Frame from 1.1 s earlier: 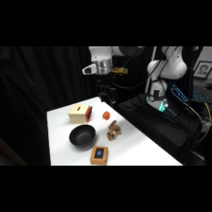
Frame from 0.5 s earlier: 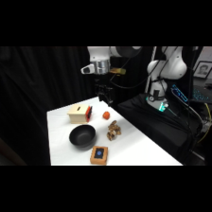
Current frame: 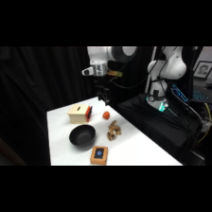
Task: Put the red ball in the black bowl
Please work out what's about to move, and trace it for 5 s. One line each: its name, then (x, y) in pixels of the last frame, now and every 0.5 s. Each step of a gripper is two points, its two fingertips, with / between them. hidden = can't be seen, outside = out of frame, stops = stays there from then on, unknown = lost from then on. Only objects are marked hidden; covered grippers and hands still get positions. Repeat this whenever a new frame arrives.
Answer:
red ball: (106, 115) (106, 115) (106, 115) (106, 115) (106, 115) (106, 115) (106, 116) (105, 112) (104, 108) (104, 104) (99, 103)
black two-finger gripper: (106, 105)/(99, 100) (105, 105)/(101, 100) (105, 107)/(102, 102) (106, 110)/(104, 105) (106, 114)/(105, 109) (107, 118)/(106, 112) (106, 117)/(106, 113) (105, 113)/(105, 110) (105, 109)/(104, 105) (104, 105)/(104, 101) (99, 104)/(99, 100)

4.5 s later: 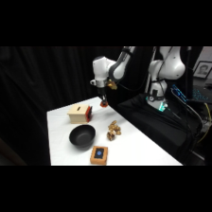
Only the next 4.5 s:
red ball: (104, 104) (99, 103) (94, 102) (86, 105) (80, 111) (81, 120) (81, 128) (82, 136) (82, 137) (83, 138)
black two-finger gripper: (104, 105)/(104, 101) (100, 104)/(99, 101) (95, 103)/(94, 100) (86, 106)/(86, 103) (80, 112)/(80, 108) (80, 120)/(81, 116) (81, 127)/(81, 124) (81, 134)/(82, 130) (80, 128)/(80, 121) (79, 123)/(79, 114)

